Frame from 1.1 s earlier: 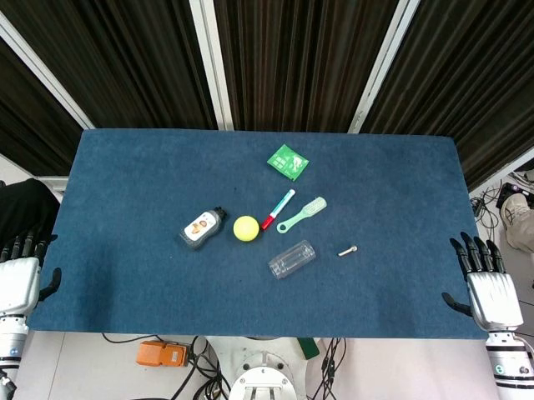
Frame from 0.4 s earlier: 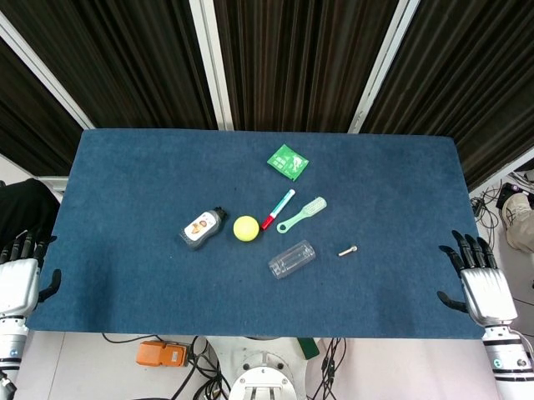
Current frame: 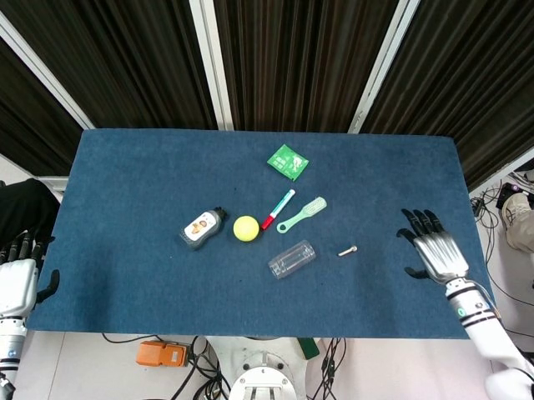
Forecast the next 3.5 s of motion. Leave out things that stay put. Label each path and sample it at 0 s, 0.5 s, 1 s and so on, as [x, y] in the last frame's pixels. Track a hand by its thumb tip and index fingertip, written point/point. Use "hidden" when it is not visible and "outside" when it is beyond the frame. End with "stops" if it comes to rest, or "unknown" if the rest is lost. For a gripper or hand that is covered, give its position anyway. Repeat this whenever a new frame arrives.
small metal bolt: [348, 251] [348, 251] [348, 251] [348, 251] [347, 250] [345, 249] [333, 234] [328, 208]
right robot hand: [406, 268]/[398, 235] [367, 252]/[360, 230] [358, 254]/[351, 238] [352, 255]/[346, 243] [348, 254]/[344, 244] [347, 252]/[345, 245] [335, 238]/[332, 229] [330, 213]/[328, 203]

